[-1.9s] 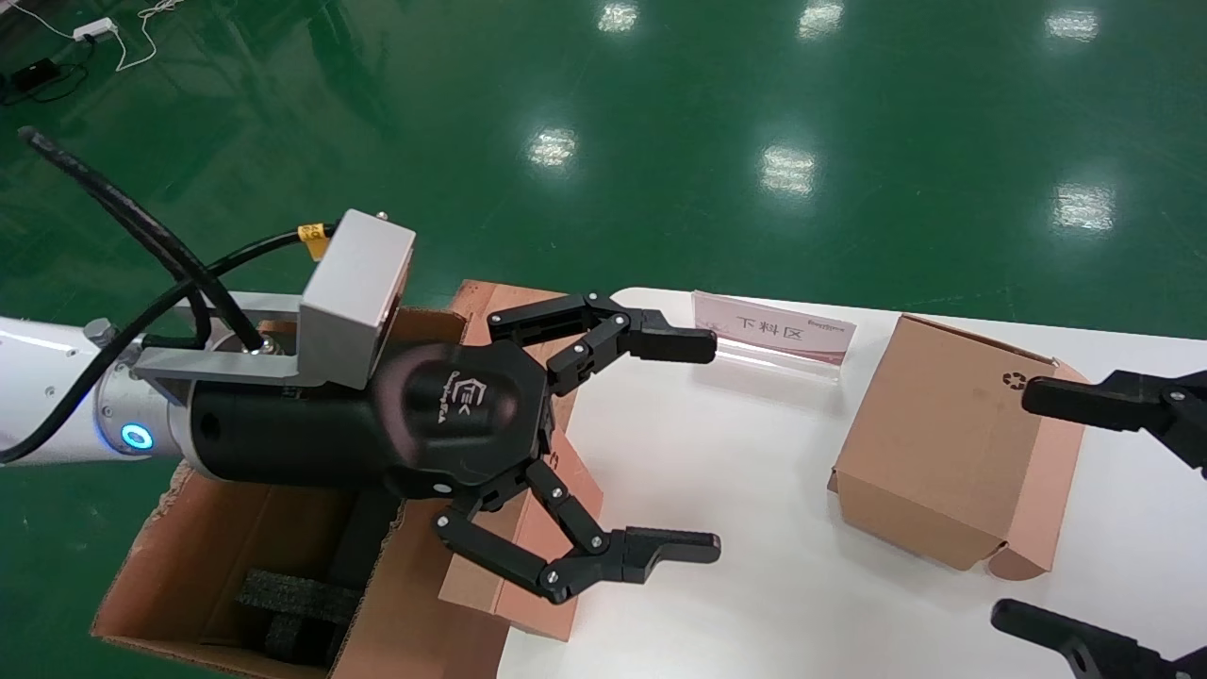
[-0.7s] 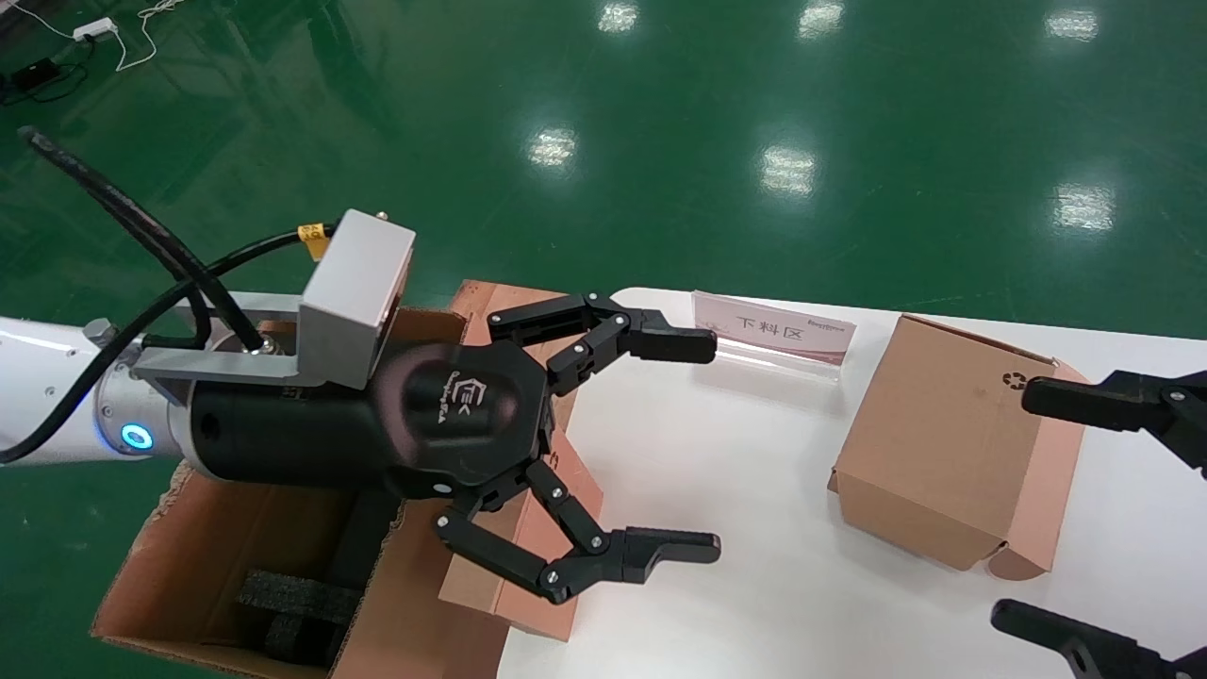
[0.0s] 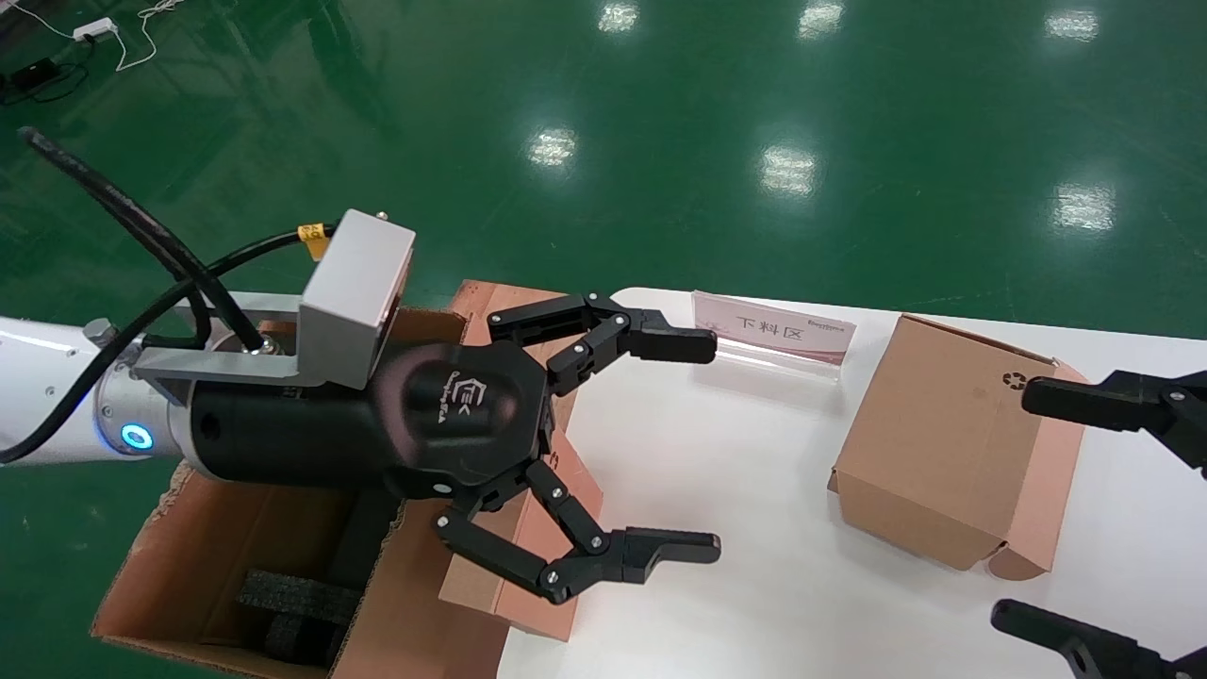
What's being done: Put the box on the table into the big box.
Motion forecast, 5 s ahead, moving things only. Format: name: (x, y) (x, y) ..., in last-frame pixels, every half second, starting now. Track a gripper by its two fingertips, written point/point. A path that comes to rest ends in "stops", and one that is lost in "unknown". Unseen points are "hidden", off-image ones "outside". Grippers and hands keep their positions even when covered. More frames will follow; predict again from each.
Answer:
robot's left gripper: (695, 548)/(699, 373) (654, 526)/(653, 392) (565, 465)/(556, 370) (517, 453)/(498, 376) (501, 428)/(467, 361) (524, 492)/(485, 428) (518, 530)/(477, 465) (513, 548)/(471, 484) (525, 558)/(482, 495) stops

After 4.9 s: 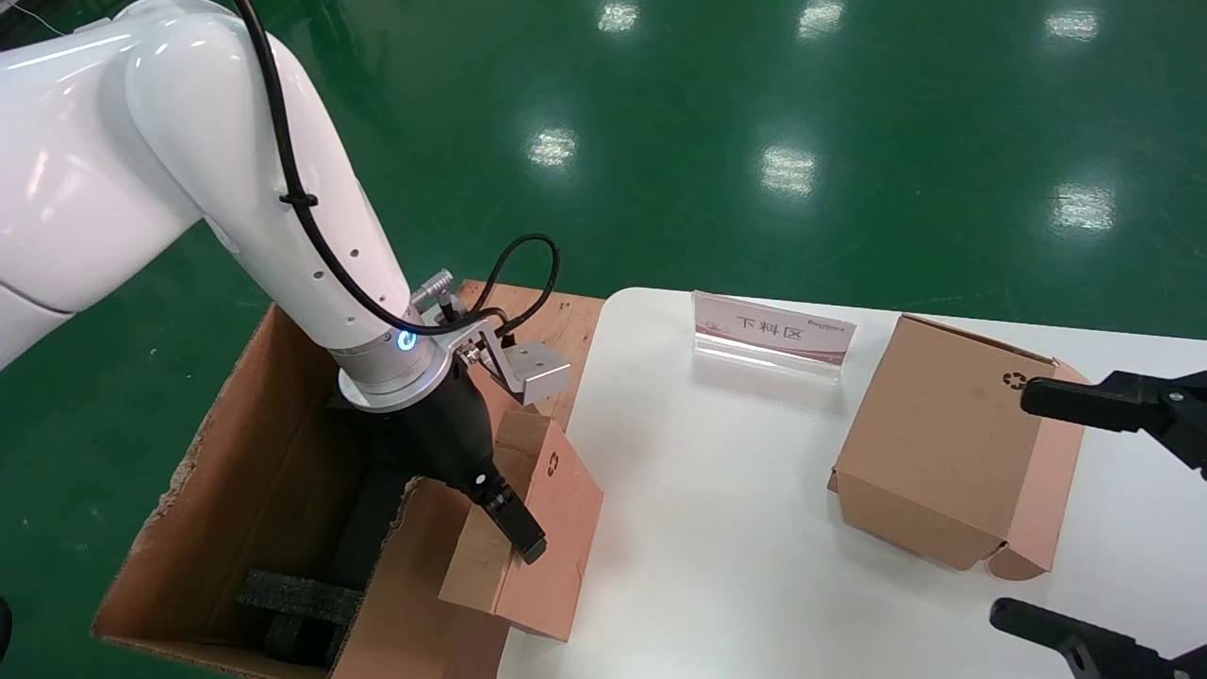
small cardboard box with round hole: (522, 526) (521, 526) (518, 531) (523, 455) (471, 261) (347, 155) (278, 229) (235, 347) (197, 424) (158, 500) (210, 478)
robot's left gripper: (531, 554)/(486, 494) (530, 554)/(487, 495) (527, 550)/(493, 504) (533, 489)/(515, 467) (482, 272)/(467, 261) (318, 165)/(299, 155) (250, 234)/(234, 222) (230, 357)/(215, 347) (189, 465)/(173, 456) (158, 489)/(141, 481) (211, 462)/(193, 458)
robot's right gripper: (1149, 655)/(1160, 437) (1140, 643)/(1152, 441) (1112, 600)/(1124, 461) (1094, 550)/(1100, 493) (1092, 525)/(1093, 515) (1092, 525)/(1093, 515) (1093, 543)/(1098, 499) (1109, 593)/(1120, 465) (1137, 639)/(1149, 443) (1148, 654)/(1160, 437) (1149, 655)/(1161, 437)

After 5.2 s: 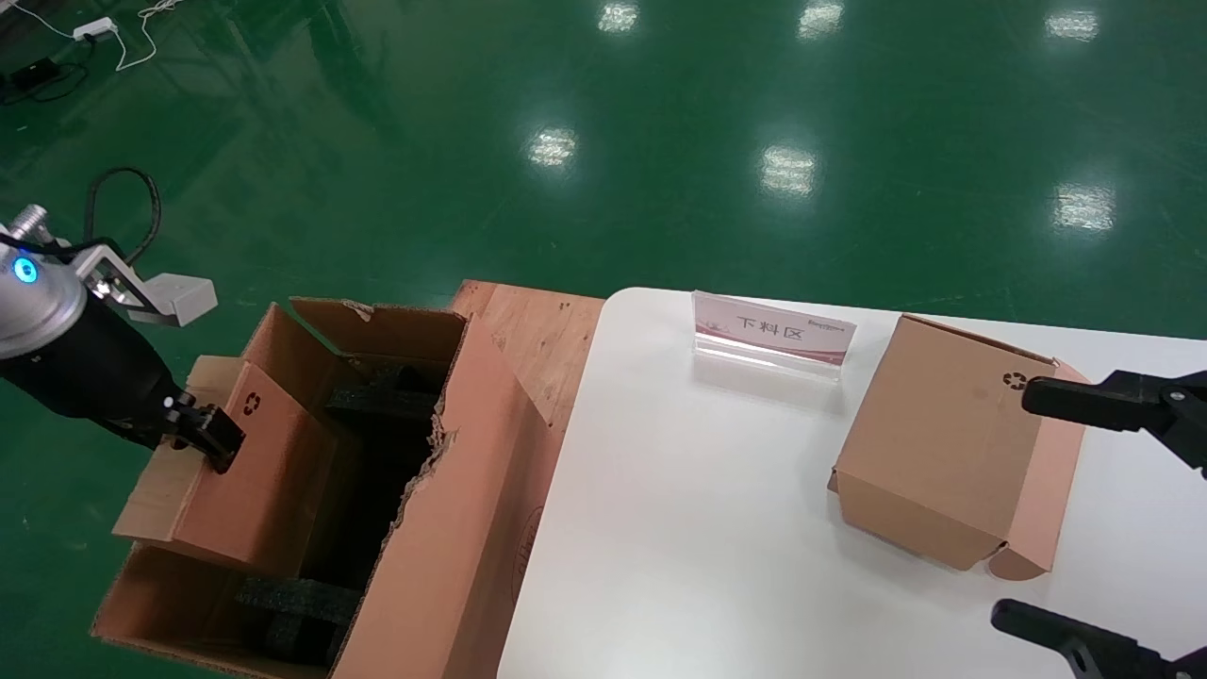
small cardboard box with round hole: (230, 470) (253, 468) (262, 443) (251, 426) (247, 456) (244, 472) (249, 455) (258, 421) (258, 430) (264, 462) (266, 464)
robot's left gripper: (228, 462)/(210, 458) (255, 455)/(239, 451) (264, 426)/(248, 422) (255, 411)/(239, 407) (242, 438)/(226, 433) (241, 461)/(225, 457) (255, 440)/(243, 436) (260, 394)/(250, 392) (259, 412)/(249, 409) (264, 442)/(254, 439) (268, 447)/(258, 444)

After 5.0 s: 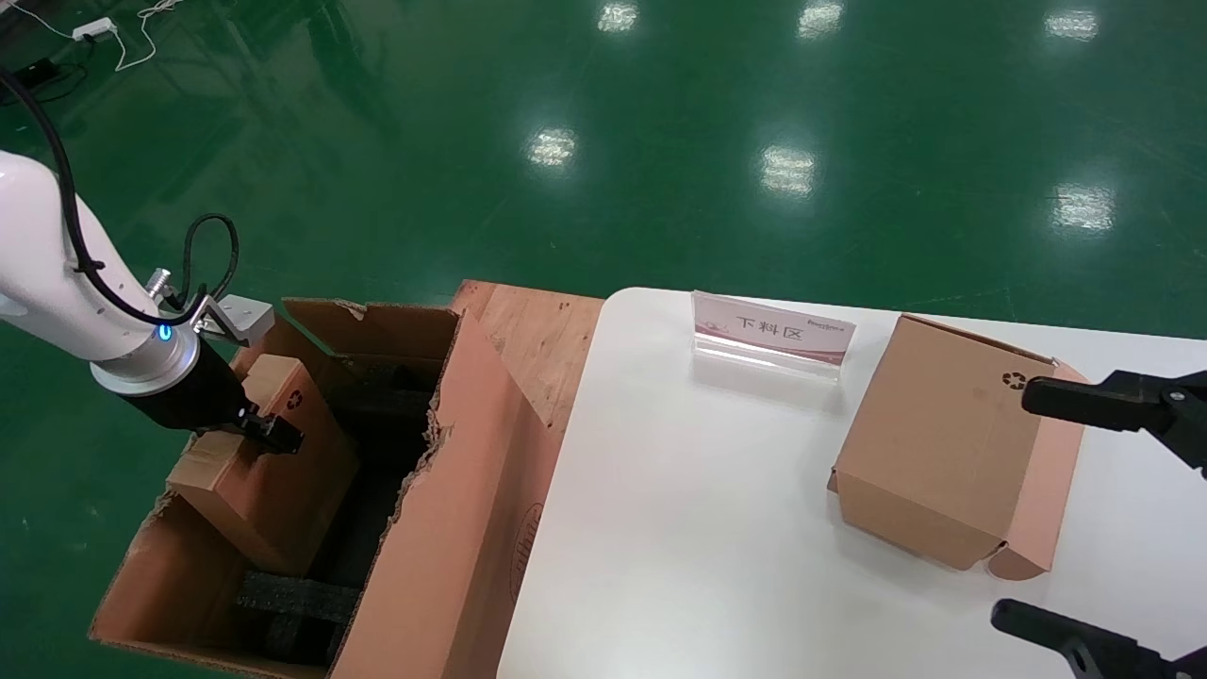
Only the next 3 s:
small cardboard box with round hole: (266, 464) (271, 466) (284, 484) (299, 506) (311, 524) stops
robot's left gripper: (268, 447)/(258, 444) (270, 448)/(258, 445) (278, 449)/(250, 440) (318, 428)/(269, 409) (381, 382)/(333, 349) (413, 354)/(371, 312) (445, 365)/(407, 319)

